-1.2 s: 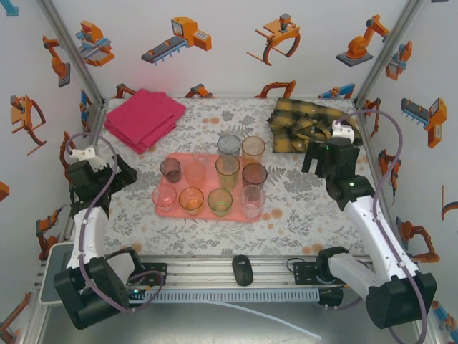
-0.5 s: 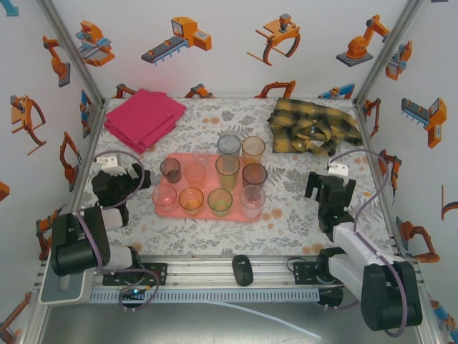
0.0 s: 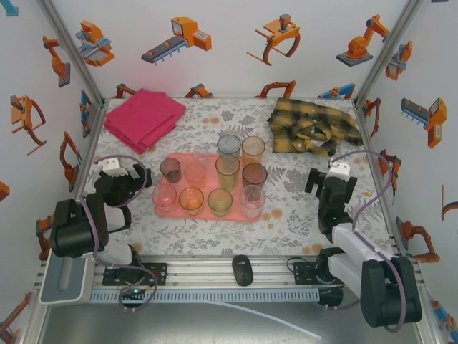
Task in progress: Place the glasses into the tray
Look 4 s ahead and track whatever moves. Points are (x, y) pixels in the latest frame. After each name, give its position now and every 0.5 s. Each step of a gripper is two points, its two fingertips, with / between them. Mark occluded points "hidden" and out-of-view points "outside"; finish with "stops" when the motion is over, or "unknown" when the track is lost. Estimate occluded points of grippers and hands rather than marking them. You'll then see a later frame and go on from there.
robot's right gripper: (319, 171)/(345, 178) (318, 171)/(343, 178) (311, 164)/(336, 168) (314, 160)/(338, 165) stops

